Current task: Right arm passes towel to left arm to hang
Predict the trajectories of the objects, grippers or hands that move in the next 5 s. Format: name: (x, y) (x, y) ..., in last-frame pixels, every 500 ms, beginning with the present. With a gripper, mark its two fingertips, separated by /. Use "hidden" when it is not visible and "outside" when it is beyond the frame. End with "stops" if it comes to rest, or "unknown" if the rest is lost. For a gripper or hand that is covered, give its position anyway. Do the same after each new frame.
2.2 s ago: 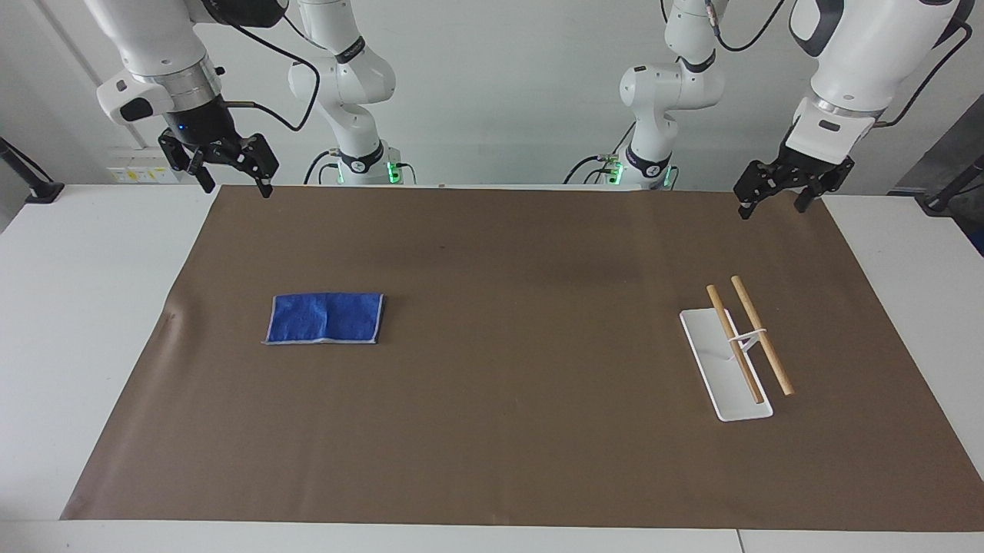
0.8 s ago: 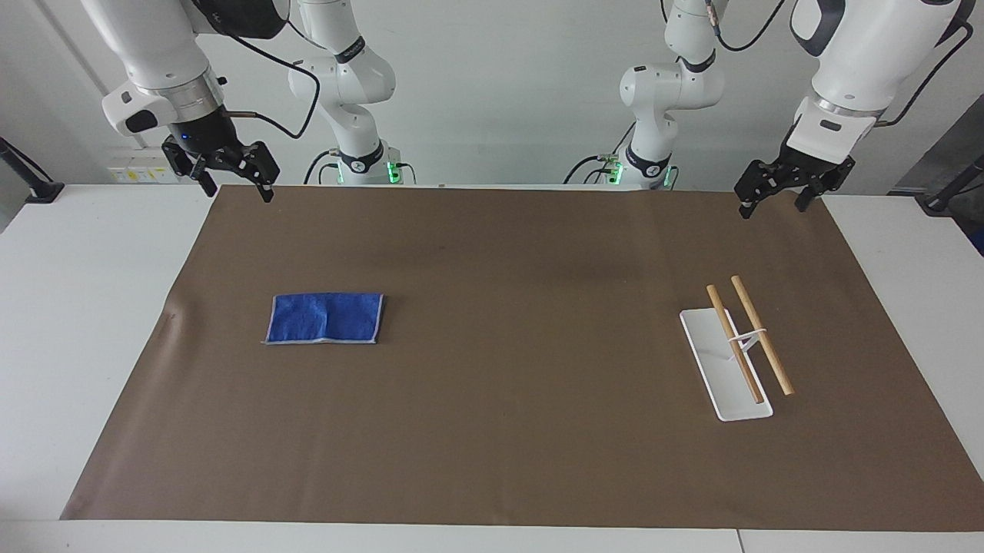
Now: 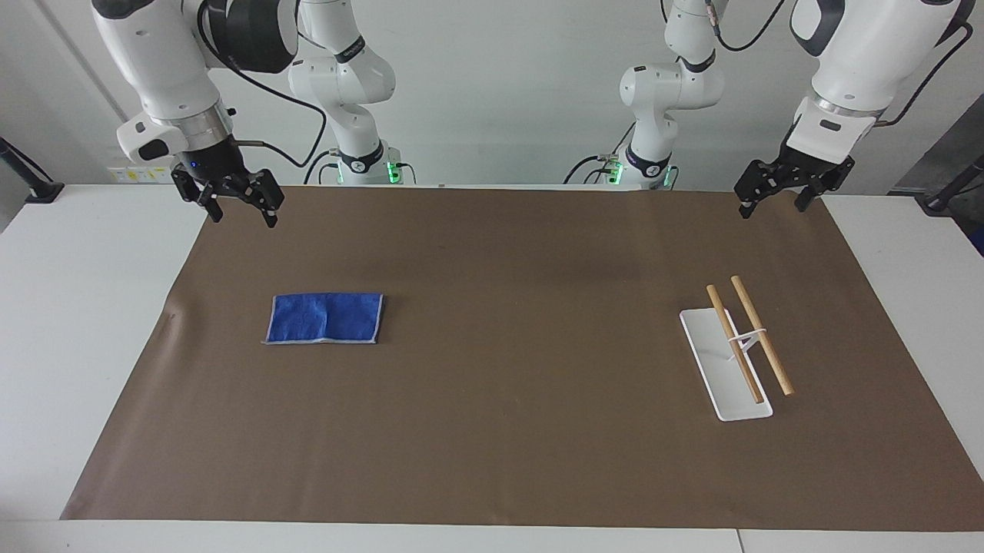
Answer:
blue towel: (324, 318) (324, 318) (324, 318) (324, 318) (324, 318) (326, 321) (349, 327) (400, 329) (474, 317) (536, 298) (572, 280)
robot's left gripper: (748, 214)/(799, 207) (748, 214)/(800, 207) (749, 215)/(800, 208) (748, 214)/(799, 207) (748, 214)/(799, 207) (748, 214)/(799, 207) (748, 215)/(796, 205) (752, 224)/(797, 210) (728, 233)/(762, 224) (720, 245)/(737, 231) (687, 261)/(693, 243)
robot's right gripper: (221, 220)/(272, 225) (262, 289)/(309, 289) (287, 318)/(331, 316) (300, 319)/(341, 315) (300, 318)/(339, 313) (315, 320)/(324, 320) (334, 317)/(336, 317) (385, 316)/(387, 316) (473, 300)/(475, 300) (526, 285)/(526, 285) (564, 263)/(564, 264)

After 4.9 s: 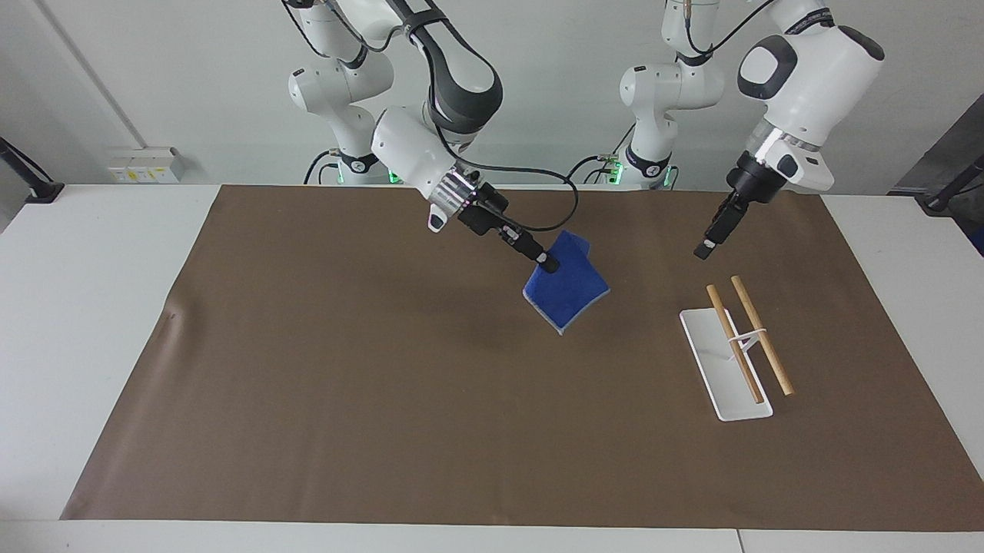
blue towel: (566, 283) (588, 273) (601, 269) (601, 269) (600, 269) (600, 270) (601, 272) (601, 272) (603, 277) (610, 288) (629, 293)
robot's left gripper: (701, 256)/(710, 239) (672, 262)/(671, 244) (652, 275)/(646, 258) (645, 293)/(639, 275) (629, 291)/(624, 273) (627, 291)/(624, 278) (626, 292)/(625, 284) (625, 289)/(625, 289) (628, 290)/(628, 289) (628, 290)/(628, 290) (642, 294)/(642, 294)
robot's right gripper: (556, 268)/(556, 269) (575, 260)/(575, 261) (591, 254)/(591, 255) (592, 255)/(592, 255) (591, 255)/(592, 256) (591, 256)/(591, 257) (591, 257)/(591, 257) (591, 257)/(591, 257) (590, 256)/(591, 258) (542, 280)/(559, 276) (461, 324)/(489, 312)

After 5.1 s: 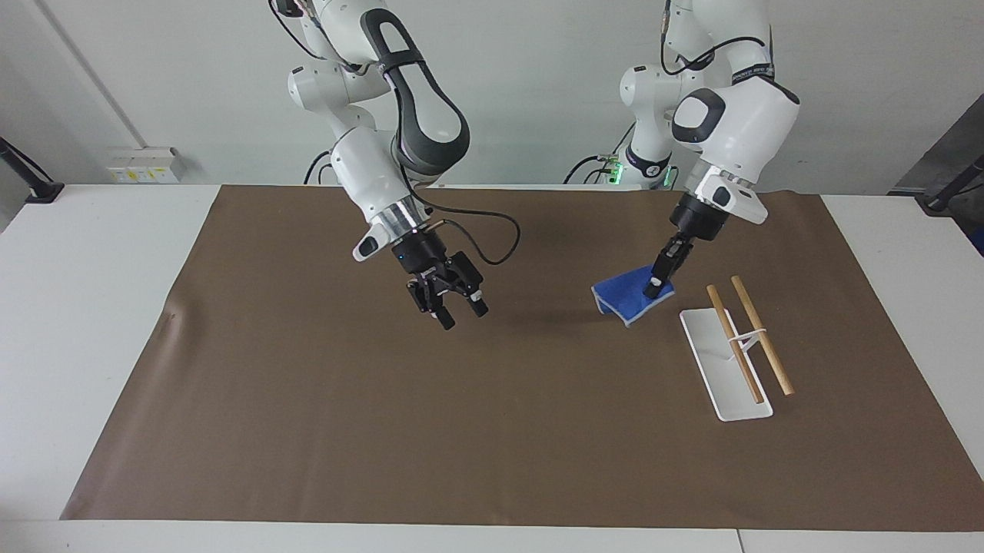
blue towel: (632, 293) (696, 307) (729, 315) (748, 318) (760, 318) (759, 320) (755, 321) (751, 323) (746, 327) (738, 331) (736, 332)
robot's left gripper: (651, 296)/(651, 296) (716, 311)/(716, 311) (759, 314)/(758, 313) (782, 314)/(782, 314) (810, 312)/(810, 312) (809, 312)/(809, 311) (805, 314)/(805, 313) (796, 315)/(796, 315) (797, 320)/(790, 310) (803, 319)/(790, 300) (795, 311)/(804, 288)
robot's right gripper: (452, 327)/(483, 315) (395, 345)/(439, 328) (332, 337)/(380, 320) (306, 300)/(360, 294) (261, 264)/(317, 264) (202, 219)/(256, 227) (207, 194)/(257, 204) (221, 196)/(270, 205) stops

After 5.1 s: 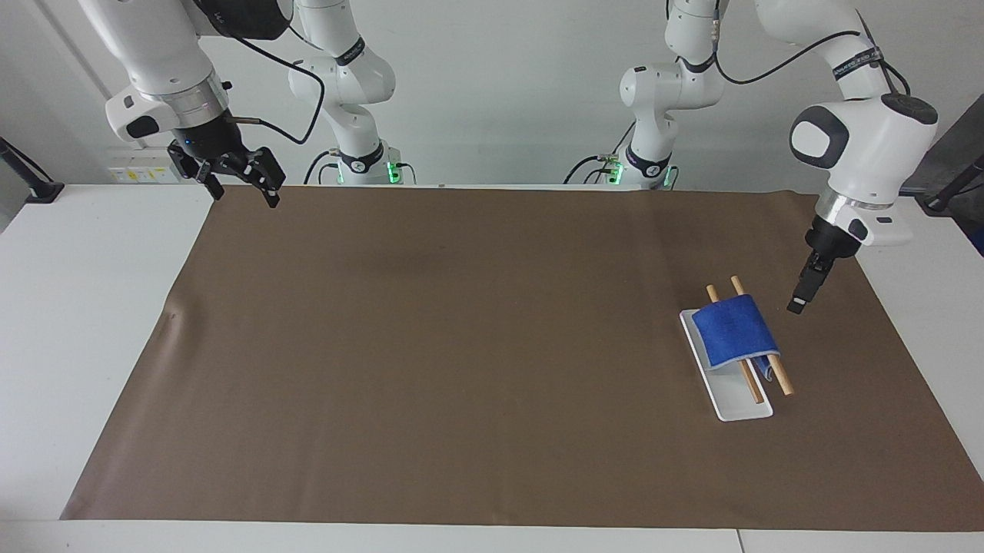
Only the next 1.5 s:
robot's left gripper: (796, 310)/(807, 287) (786, 281)/(819, 265) (775, 252)/(817, 240) (772, 228)/(819, 221)

